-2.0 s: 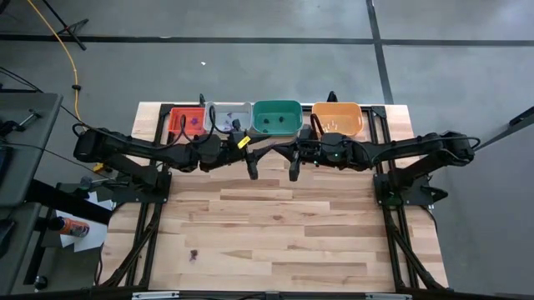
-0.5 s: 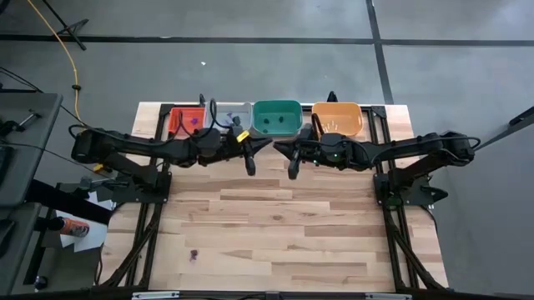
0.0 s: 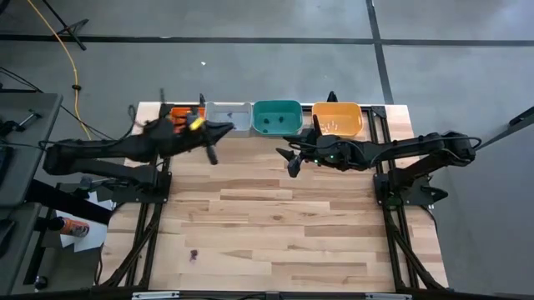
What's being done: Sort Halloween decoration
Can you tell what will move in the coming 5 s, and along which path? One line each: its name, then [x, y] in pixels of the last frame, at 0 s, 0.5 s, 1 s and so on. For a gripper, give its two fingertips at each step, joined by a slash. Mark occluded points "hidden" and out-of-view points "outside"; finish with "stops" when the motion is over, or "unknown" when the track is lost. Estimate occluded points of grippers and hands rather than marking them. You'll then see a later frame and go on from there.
small purple decoration: [233, 126] [221, 153] [221, 156] hidden hidden hidden hidden [188, 128] hidden [188, 128] [188, 128]
robot's left gripper: [235, 125]/[235, 125] [222, 152]/[222, 152] [222, 156]/[222, 156] [215, 111]/[215, 111] [195, 114]/[195, 114] [192, 121]/[192, 121] [190, 123]/[194, 123] [196, 88]/[204, 89] [228, 137]/[227, 145] [239, 152]/[238, 161] [239, 159]/[238, 167]
robot's right gripper: [277, 149]/[284, 138] [271, 159]/[274, 147] [271, 164]/[272, 151] [271, 164]/[272, 151] [271, 164]/[273, 152] [271, 164]/[273, 153] [271, 165]/[273, 154] [271, 165]/[273, 154] [271, 164]/[271, 153] [281, 160]/[281, 147] [280, 160]/[281, 147]

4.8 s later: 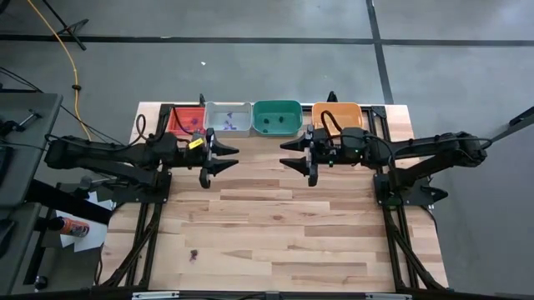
robot's left gripper: [239, 152]/[238, 161] [213, 208]/[215, 214] [196, 254]/[196, 263] [194, 248]/[195, 258] [190, 248]/[191, 257] [193, 245]/[193, 254] [196, 243]/[195, 252] [192, 246]/[190, 255] [193, 244]/[193, 254] [193, 244]/[193, 253] [193, 248]/[193, 249]

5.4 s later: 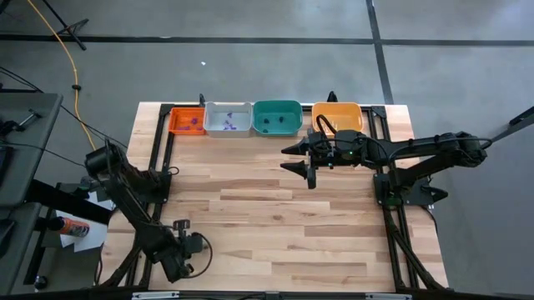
purple bat decoration: hidden [222, 187] [238, 170] [257, 149] hidden hidden hidden [223, 127] stops
robot's left gripper: [191, 249]/[191, 249] [212, 213]/[212, 213] [248, 151]/[248, 151] [263, 147]/[263, 147] [263, 147]/[263, 147] [259, 124]/[259, 124] [227, 116]/[227, 116] [218, 121]/[220, 122] [224, 109]/[231, 112] [237, 140]/[237, 147] [235, 147]/[235, 155]
robot's right gripper: [281, 165]/[282, 152] [281, 163]/[282, 151] [278, 152]/[280, 138] [278, 153]/[280, 138] [278, 153]/[280, 138] [281, 154]/[281, 152] [284, 147]/[284, 146] [284, 147]/[284, 147] [284, 147]/[284, 147] [285, 146]/[285, 145] [280, 142]/[280, 142]

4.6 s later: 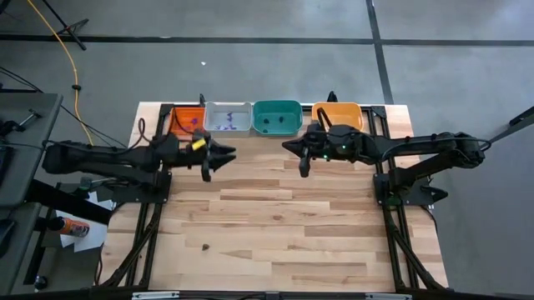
robot's left gripper: [236, 149]/[236, 155] [234, 145]/[235, 153] [234, 144]/[235, 151] [234, 143]/[235, 151] [235, 151]/[236, 157] [210, 224]/[208, 232] [207, 239]/[205, 253] [205, 239]/[203, 254] [205, 239]/[203, 252] [205, 243]/[204, 249] [205, 244]/[204, 248]
robot's right gripper: [283, 145]/[283, 145] [280, 141]/[280, 141] [281, 146]/[281, 143] [286, 154]/[289, 142] [286, 156]/[289, 143] [287, 156]/[290, 144] [288, 153]/[292, 141] stops

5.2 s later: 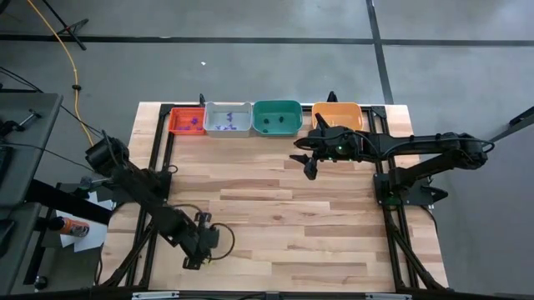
small black decoration: hidden hidden [259, 151] [265, 138] [266, 117] hidden hidden [275, 116] stops
robot's left gripper: [208, 244]/[207, 248] [235, 201]/[234, 205] [262, 147]/[262, 152] [266, 148]/[266, 153] [266, 109]/[268, 112] [266, 116]/[268, 119] [264, 120]/[268, 123] [265, 109]/[270, 115] [256, 135]/[256, 138] [230, 149]/[230, 149] [226, 152]/[226, 152]
robot's right gripper: [290, 156]/[294, 144] [290, 156]/[294, 144] [282, 152]/[284, 140] [282, 152]/[284, 139] [283, 144]/[285, 132] [283, 144]/[285, 133] [283, 144]/[285, 133] [283, 145]/[285, 134] [283, 146]/[285, 135] [285, 146]/[287, 135] [323, 147]/[323, 144]

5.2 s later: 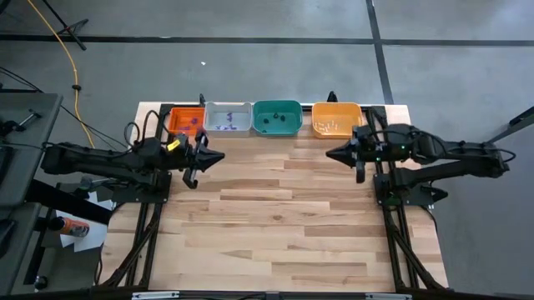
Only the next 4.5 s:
robot's left gripper: [225, 156]/[225, 156] [214, 154]/[214, 154] [213, 160]/[213, 160] [217, 167]/[217, 167] [217, 167]/[217, 167] [211, 163]/[211, 163] [201, 158]/[201, 158] [211, 168]/[211, 168] [211, 173]/[211, 173] [211, 173]/[211, 173]
robot's right gripper: [327, 153]/[327, 153] [331, 157]/[331, 157] [330, 158]/[330, 158] [323, 169]/[323, 169] [330, 173]/[330, 173] [331, 177]/[331, 177] [330, 179]/[330, 179] [329, 179]/[329, 179] [331, 177]/[331, 177] [336, 173]/[336, 173]

